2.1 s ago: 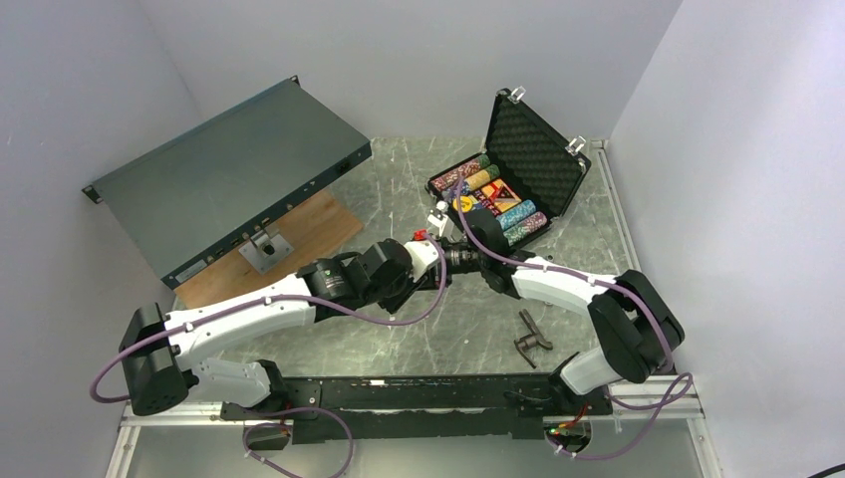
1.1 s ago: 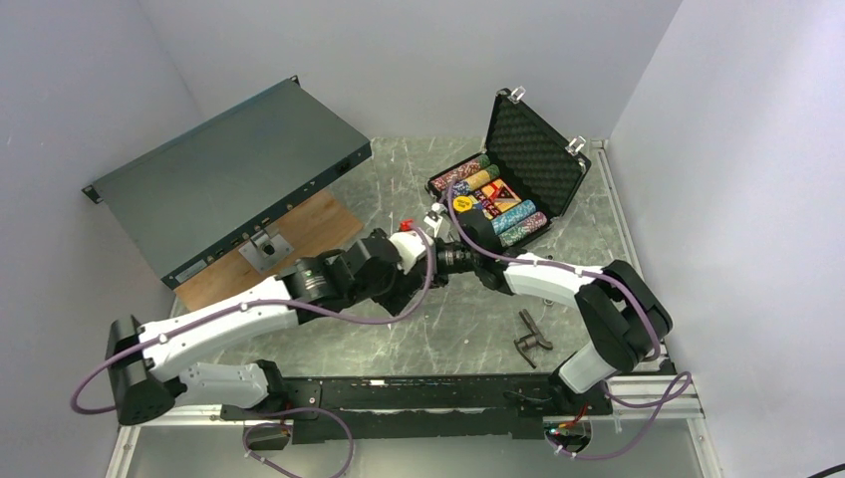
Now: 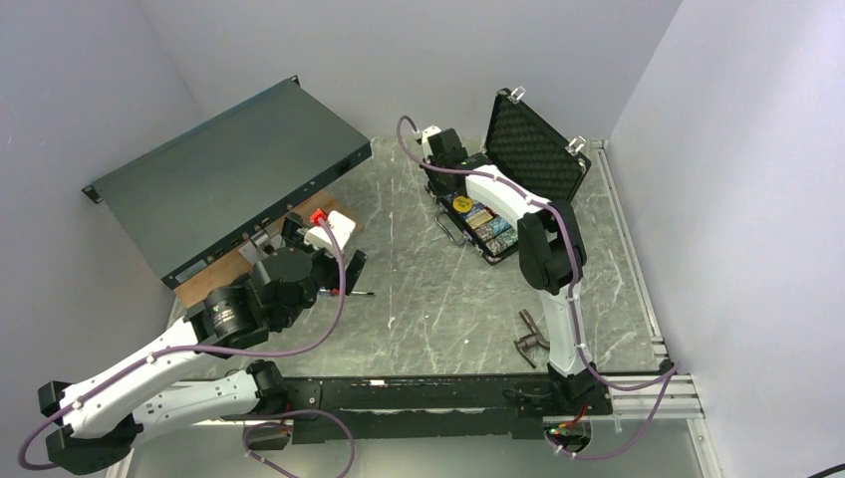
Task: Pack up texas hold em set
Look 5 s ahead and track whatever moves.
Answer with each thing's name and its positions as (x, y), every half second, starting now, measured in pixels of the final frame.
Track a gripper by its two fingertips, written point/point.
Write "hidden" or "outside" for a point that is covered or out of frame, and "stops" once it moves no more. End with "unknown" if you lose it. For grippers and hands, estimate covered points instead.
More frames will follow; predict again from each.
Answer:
robot's right gripper: (441, 188)/(442, 187) (444, 191)/(446, 190) (443, 191)/(449, 187) (448, 194)/(449, 194) (449, 195)/(451, 194) (443, 195)/(453, 190) (448, 197)/(462, 191) (477, 193)/(507, 190) (526, 146)/(565, 153) (562, 123)/(602, 138) (568, 132)/(598, 144)

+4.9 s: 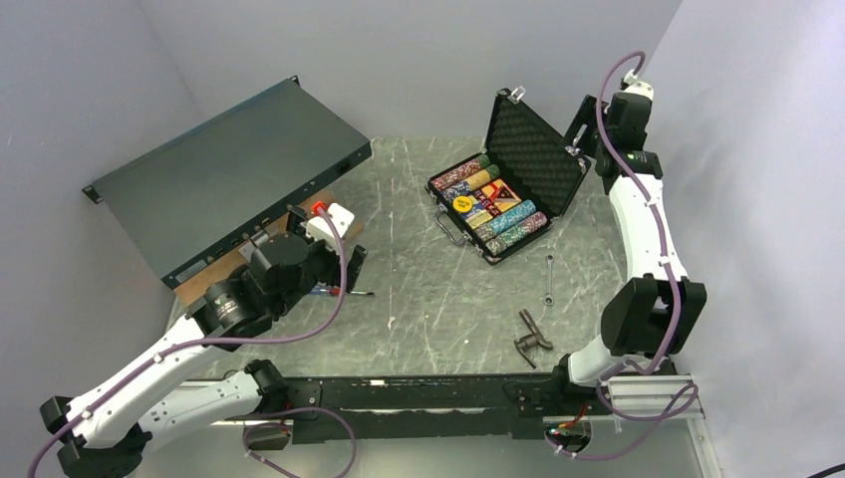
black poker set case: (510, 181) (510, 181) (510, 181) (506, 182) (498, 186) (494, 195) (490, 203) stops
robot's left gripper: (324, 229)/(363, 254) (327, 231)/(366, 255) (328, 231)/(367, 256) (322, 230)/(361, 254) (320, 230)/(360, 254) (324, 231)/(363, 256) (329, 232)/(368, 257) (337, 235)/(374, 260) (381, 264)/(407, 292) (463, 250)/(484, 266) (472, 233)/(482, 240)
robot's right gripper: (568, 131)/(599, 143) (566, 140)/(594, 150) (563, 148)/(590, 158) (554, 150)/(582, 158) (533, 168)/(562, 172) (510, 193)/(539, 194) (489, 230)/(528, 228) (484, 226)/(514, 228) (489, 224)/(491, 224) (497, 232)/(498, 233) (500, 235)/(501, 235)

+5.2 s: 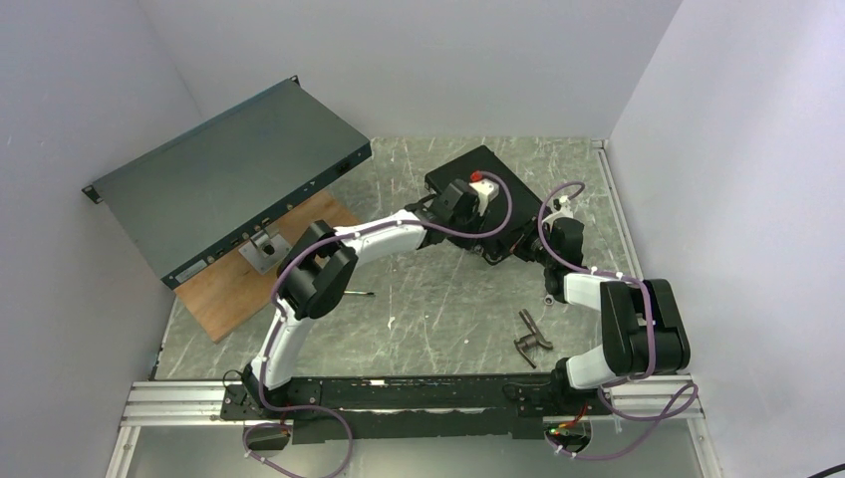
robot's left gripper: (471, 239)/(479, 244) (467, 249)/(476, 253) (442, 261)/(466, 274) (438, 236)/(466, 250) (410, 181)/(426, 179) (411, 187)/(428, 184) (416, 192)/(430, 189) (414, 200)/(429, 195) (411, 210)/(427, 202) (413, 219)/(435, 211) (417, 216)/(447, 223)

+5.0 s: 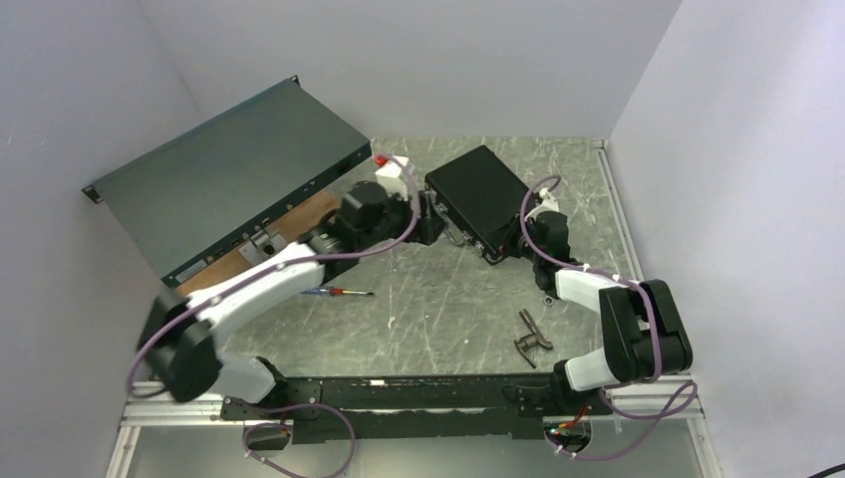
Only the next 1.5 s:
robot's left gripper: (416, 215)/(446, 223) (311, 227)/(351, 238) (262, 227)/(306, 233) (246, 227)/(291, 231)
robot's right gripper: (490, 233)/(493, 234) (481, 222)/(496, 224) (511, 212)/(548, 215) (544, 210)/(588, 213)

